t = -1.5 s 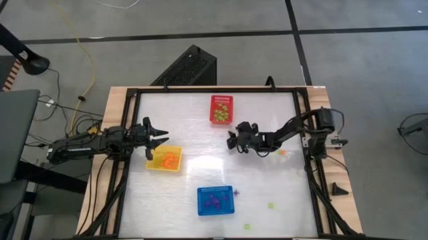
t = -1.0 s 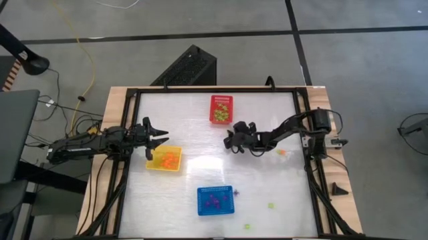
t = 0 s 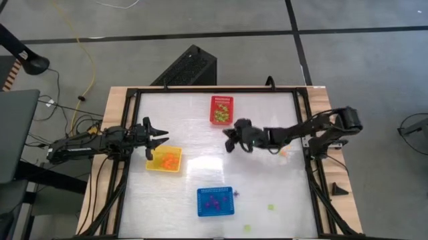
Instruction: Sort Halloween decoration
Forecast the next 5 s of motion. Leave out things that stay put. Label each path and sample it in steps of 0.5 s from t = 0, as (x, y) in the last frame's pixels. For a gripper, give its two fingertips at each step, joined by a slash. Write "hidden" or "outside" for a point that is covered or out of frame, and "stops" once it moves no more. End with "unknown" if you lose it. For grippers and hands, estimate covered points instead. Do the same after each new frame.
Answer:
green Halloween trinket: (271, 207) (271, 207) (271, 207) hidden (271, 207) (271, 207) (271, 207) hidden (222, 120) hidden hidden
robot's right gripper: (223, 132)/(224, 132) (221, 113)/(223, 111) (223, 126)/(229, 121) (258, 191)/(261, 182) (266, 214)/(266, 204) (269, 213)/(270, 203) (270, 208)/(271, 203) (257, 187)/(257, 187) (220, 136)/(220, 136) (219, 112)/(220, 111) (225, 113)/(229, 110)

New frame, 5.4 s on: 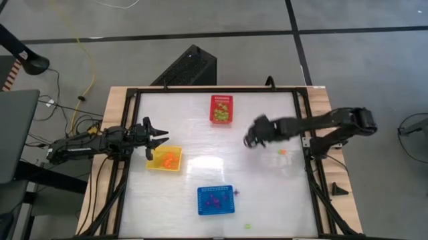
orange Halloween trinket: (282, 153) hidden hidden hidden hidden hidden hidden hidden hidden (190, 154) (168, 161)
robot's right gripper: (255, 131)/(260, 129) (279, 148)/(284, 147) (280, 149)/(285, 149) (271, 152)/(272, 151) (262, 147)/(262, 147) (260, 151)/(268, 148) (260, 154)/(263, 153) (255, 153)/(255, 152) (236, 140)/(237, 140) (193, 154)/(193, 153) (168, 161)/(169, 160)

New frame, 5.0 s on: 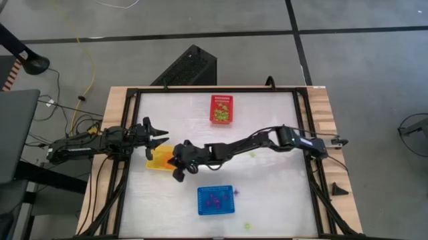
green Halloween trinket: (247, 227) (247, 227) (247, 227) hidden (247, 227) (247, 227) (248, 227) (249, 228) (247, 228) (237, 214) (225, 166)
robot's right gripper: (168, 161)/(169, 160) (173, 164)/(174, 158) (231, 192)/(231, 186) (248, 230)/(248, 223) (245, 232)/(246, 226) (244, 230)/(245, 224) (242, 231)/(245, 220) (244, 234)/(246, 222) (244, 229)/(245, 225) (240, 220)/(240, 220) (218, 168)/(218, 167)

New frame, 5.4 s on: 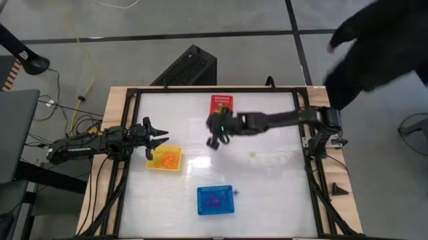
green Halloween trinket: (253, 155) (253, 155) (253, 155) (253, 155) hidden (253, 155) (251, 154) (237, 136) (223, 116) (218, 110) (220, 112)
robot's right gripper: (208, 129)/(208, 128) (222, 104)/(223, 103) (223, 104)/(227, 101) (238, 129)/(242, 124) (245, 147)/(250, 142) (248, 155)/(253, 151) (251, 154)/(252, 153) (236, 143)/(237, 143) (221, 109)/(222, 109) (216, 108)/(220, 105) (224, 161)/(226, 154)

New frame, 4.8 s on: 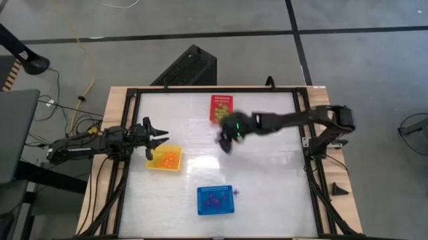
purple toy spider: (236, 193) (236, 193) (236, 193) (236, 193) (236, 193) hidden (219, 199) (211, 205) (209, 206) (214, 201) (215, 199)
robot's right gripper: (213, 138)/(216, 132) (245, 198)/(246, 189) (243, 198)/(245, 191) (234, 196)/(236, 188) (236, 194)/(238, 188) (242, 187)/(242, 187) (224, 197)/(224, 196) (209, 207)/(209, 207) (208, 209)/(208, 209) (213, 201)/(213, 200) (214, 202)/(215, 195)

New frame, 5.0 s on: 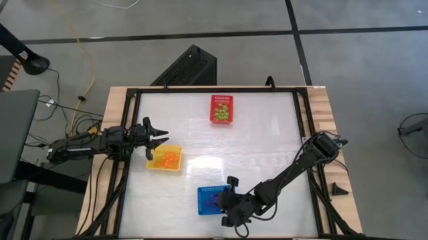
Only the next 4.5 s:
robot's right gripper: (214, 202)/(215, 195) (219, 196)/(219, 188) (222, 151)/(222, 145) (219, 143)/(217, 138) (220, 128)/(219, 125) (221, 133)/(222, 131) (224, 136)/(225, 134) stops

